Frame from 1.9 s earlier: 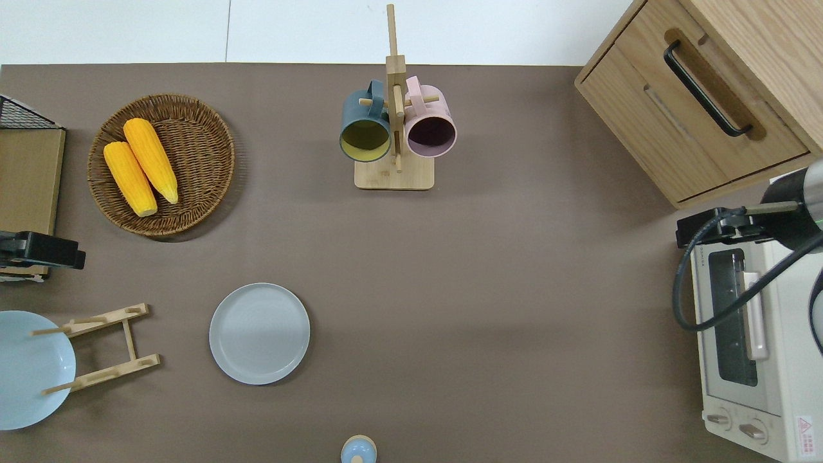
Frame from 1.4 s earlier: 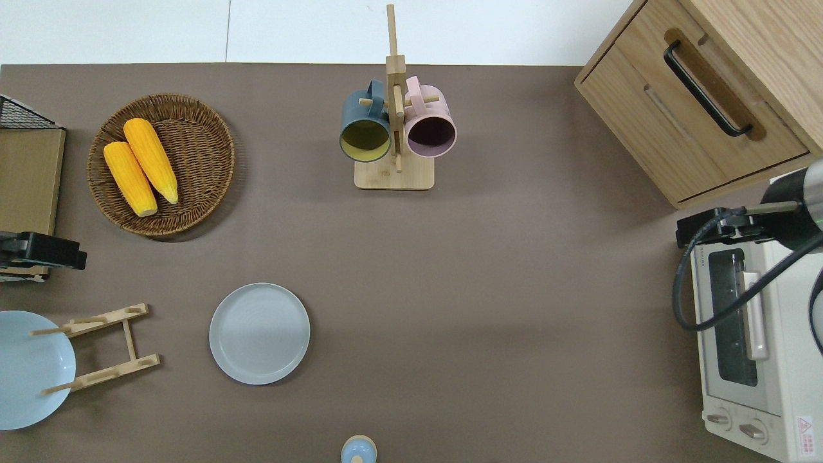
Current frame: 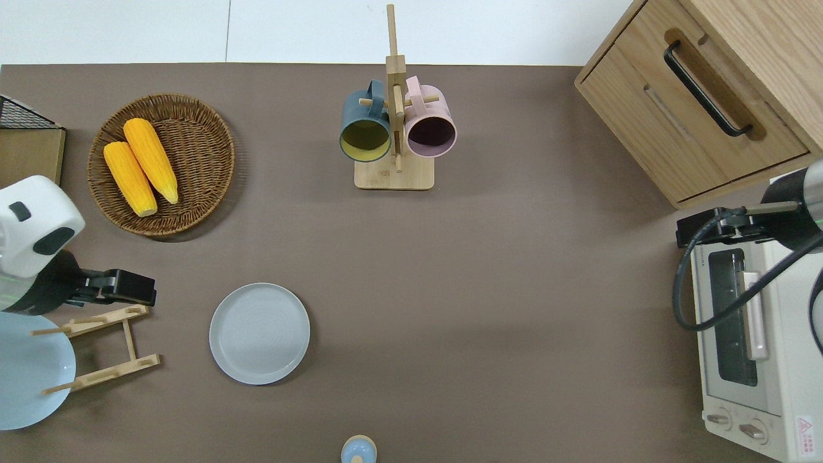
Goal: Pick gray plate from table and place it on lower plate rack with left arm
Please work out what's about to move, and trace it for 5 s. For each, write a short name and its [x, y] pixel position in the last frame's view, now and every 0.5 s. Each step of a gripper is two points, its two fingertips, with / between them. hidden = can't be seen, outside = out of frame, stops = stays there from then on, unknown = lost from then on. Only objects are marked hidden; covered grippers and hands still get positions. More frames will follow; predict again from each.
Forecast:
left gripper: [154, 289]/[156, 296] [181, 303]/[181, 308] [208, 316]/[207, 320] [229, 327]/[226, 329] [238, 331]/[232, 334] [249, 331]/[236, 334] [246, 331]/[239, 333] [242, 330]/[238, 333] [238, 329]/[237, 332] [231, 329]/[229, 332] [205, 328]/[205, 332]

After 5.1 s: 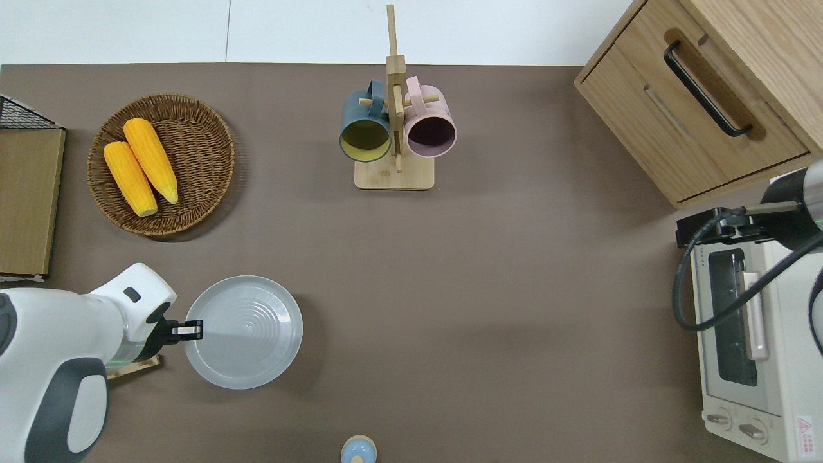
gray plate: [244, 332] [203, 332] [165, 336] [120, 338] [72, 353] [33, 365] hidden [85, 352] [93, 351] [99, 347] [103, 344]
left gripper: [202, 328]/[202, 332] [145, 328]/[146, 331] [98, 332]/[102, 337] [68, 332]/[66, 336] [40, 335]/[41, 339] [25, 336]/[28, 341] [60, 329]/[63, 334] [86, 323]/[89, 328] [100, 319]/[103, 324] [108, 316]/[110, 321] [112, 314]/[114, 320]

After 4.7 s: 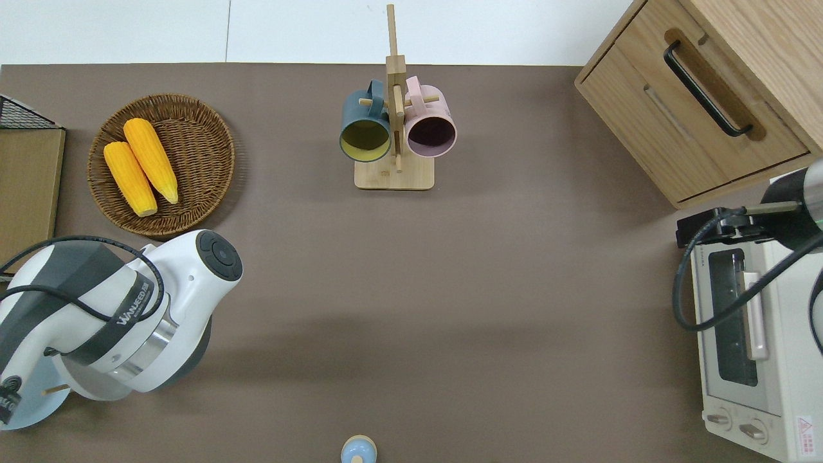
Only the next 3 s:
left gripper: [111, 315]/[113, 320] [113, 314]/[116, 319] [111, 311]/[120, 318] [107, 305]/[124, 314] [93, 277]/[111, 286] [102, 258]/[113, 274] [111, 240]/[114, 262]

